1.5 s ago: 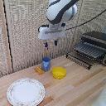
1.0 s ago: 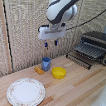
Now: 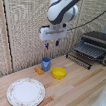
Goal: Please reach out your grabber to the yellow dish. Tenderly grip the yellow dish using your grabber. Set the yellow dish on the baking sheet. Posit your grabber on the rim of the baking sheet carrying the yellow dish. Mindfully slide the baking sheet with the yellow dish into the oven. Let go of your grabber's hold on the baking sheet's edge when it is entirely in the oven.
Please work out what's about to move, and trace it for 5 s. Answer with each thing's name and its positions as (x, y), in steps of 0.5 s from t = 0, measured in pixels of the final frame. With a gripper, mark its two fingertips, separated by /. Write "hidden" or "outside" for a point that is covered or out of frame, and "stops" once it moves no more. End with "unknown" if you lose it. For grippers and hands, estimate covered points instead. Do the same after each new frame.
yellow bowl: (59, 73) (59, 73) (59, 73) (59, 73) (59, 73) (59, 73) (59, 73) (59, 72) (60, 65) (61, 56) (61, 46)
gripper: (57, 45)/(48, 46) (63, 48)/(54, 50) (68, 55)/(59, 56) (72, 61)/(63, 62) (72, 68)/(63, 69) (72, 72)/(63, 73) (70, 73)/(64, 74) (66, 72)/(66, 72) (68, 66)/(68, 66) (68, 57)/(68, 57) (67, 48)/(67, 48)

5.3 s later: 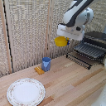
yellow bowl: (62, 41) (71, 39) (79, 40) (85, 38) (87, 39) (87, 41) (88, 44) (88, 46) (88, 47) stops
gripper: (68, 44)/(68, 44) (77, 42)/(76, 42) (85, 42)/(85, 42) (92, 41)/(92, 41) (96, 41)/(96, 41) (95, 43)/(94, 42) (95, 46)/(94, 45) (95, 48)/(95, 48) (96, 49)/(94, 48) (102, 41)/(93, 39) (101, 33)/(92, 32)

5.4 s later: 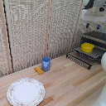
gripper: (99, 28)/(89, 27) (100, 25)/(90, 26) (104, 24)/(93, 27) (104, 23)/(94, 28) (101, 26)/(90, 31) (99, 27)/(89, 33) (95, 29)/(86, 35) (94, 30)/(87, 37) (89, 30)/(84, 38) (82, 34)/(79, 42) (78, 42)/(76, 50)

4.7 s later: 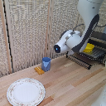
yellow bowl: (88, 48) (88, 48) (88, 48) (88, 47) (88, 47) (88, 47) (89, 46) (89, 45) (90, 45) (90, 45) (92, 45)
gray ribbed baking sheet: (90, 51) (90, 51) (90, 51) (91, 50) (91, 50) (91, 50) (92, 49) (92, 48) (93, 48) (93, 48) (95, 48)
gripper: (80, 37)/(78, 45) (77, 44)/(75, 51) (77, 47)/(74, 54) (82, 48)/(79, 55) (84, 49)/(81, 56) (83, 51)/(81, 54) (83, 49)/(82, 51) (84, 47)/(83, 49) (84, 47)/(83, 49) (84, 48)/(83, 49) (86, 49)/(85, 51)

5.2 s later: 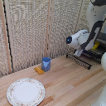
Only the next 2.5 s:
yellow bowl: (93, 45) (94, 44) (95, 44) hidden hidden hidden
gray ribbed baking sheet: (96, 47) (97, 47) (98, 46) (100, 46) stops
gripper: (87, 48)/(86, 50) (89, 47)/(88, 49) (89, 47)/(88, 49) (91, 47)/(90, 49) (91, 47)/(90, 49) (91, 45)/(87, 50)

